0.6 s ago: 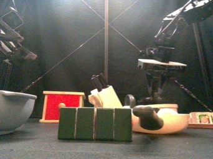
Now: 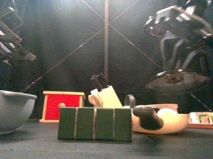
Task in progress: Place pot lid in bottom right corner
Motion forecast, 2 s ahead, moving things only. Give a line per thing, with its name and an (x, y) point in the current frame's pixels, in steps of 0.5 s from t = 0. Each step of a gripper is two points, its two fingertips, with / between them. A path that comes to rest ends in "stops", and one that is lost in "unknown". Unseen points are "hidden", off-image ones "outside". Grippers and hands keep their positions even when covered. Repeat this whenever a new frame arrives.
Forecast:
glass pot lid: (178, 81) hidden hidden (210, 131) (210, 132)
left gripper: (35, 57)/(33, 60) (35, 59)/(32, 62) (34, 60)/(31, 64) (33, 62)/(31, 65) (33, 62)/(31, 65)

